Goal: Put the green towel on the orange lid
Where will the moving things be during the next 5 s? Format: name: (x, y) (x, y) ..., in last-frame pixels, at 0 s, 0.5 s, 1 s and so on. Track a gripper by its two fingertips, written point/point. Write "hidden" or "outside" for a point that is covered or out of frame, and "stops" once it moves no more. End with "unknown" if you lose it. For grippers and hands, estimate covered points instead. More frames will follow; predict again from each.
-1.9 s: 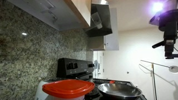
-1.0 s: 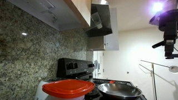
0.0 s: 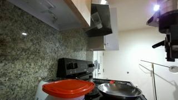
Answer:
gripper: (170, 62)/(175, 59) outside (173, 75)/outside (163, 84)/(164, 75) (164, 87)/(165, 80) outside outside outside outside outside outside

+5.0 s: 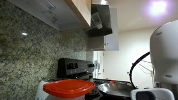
green towel: hidden hidden hidden hidden hidden hidden hidden hidden (104, 88) (104, 77) (104, 67)
gripper: outside outside outside outside outside outside outside outside (108, 79)/(108, 80) (102, 46)/(102, 46) (103, 25)/(103, 24)

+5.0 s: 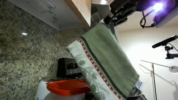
green towel: (104, 67) (104, 68) (104, 69) (104, 68) (104, 62) (101, 54) (96, 47) (91, 47) (81, 62) (74, 75) (81, 83)
gripper: (103, 25)/(103, 24) (103, 26)/(103, 24) (103, 33)/(103, 32) (105, 30)/(104, 29) (105, 24)/(103, 23) (103, 16)/(102, 16) (97, 7)/(96, 6) (93, 3)/(91, 2) (83, 9)/(81, 7) (83, 33)/(81, 32) (86, 57)/(85, 57)

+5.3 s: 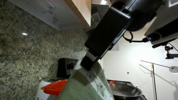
green towel: (86, 89) (75, 77) (79, 66) (105, 56) (110, 52) (110, 49) (110, 48) (110, 48) (109, 46) (109, 43) (104, 45)
gripper: (83, 69)/(82, 69) (75, 48)/(73, 46) (99, 21)/(99, 18) (109, 16)/(109, 14) (109, 14)/(109, 12) (109, 13)/(109, 11) outside outside outside outside outside

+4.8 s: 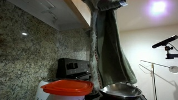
green towel: (109, 44) (97, 47) (94, 44) (90, 42) (82, 45) (79, 56) (76, 66) (79, 72) (82, 75) (83, 75) (81, 76)
orange plastic lid: (67, 88) (67, 88) (67, 88) (69, 89) (70, 90) stops
gripper: outside outside outside outside (83, 2)/outside (83, 18)/(82, 17) (84, 35)/(82, 34) (87, 44)/(86, 44) (87, 49)/(87, 49) (83, 47)/(82, 47) (81, 49)/(80, 49)

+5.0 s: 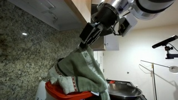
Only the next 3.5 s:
green towel: (81, 76) (81, 78) (80, 80) (79, 82) (78, 84) (78, 82) stops
orange plastic lid: (70, 90) (70, 90) (68, 91) (67, 92) (65, 93) stops
gripper: (81, 49)/(80, 49) (81, 54)/(80, 54) (82, 72)/(81, 73) (77, 83)/(76, 84) (73, 77)/(71, 78) (75, 69)/(73, 71) (79, 66)/(71, 71) (79, 61)/(69, 66)

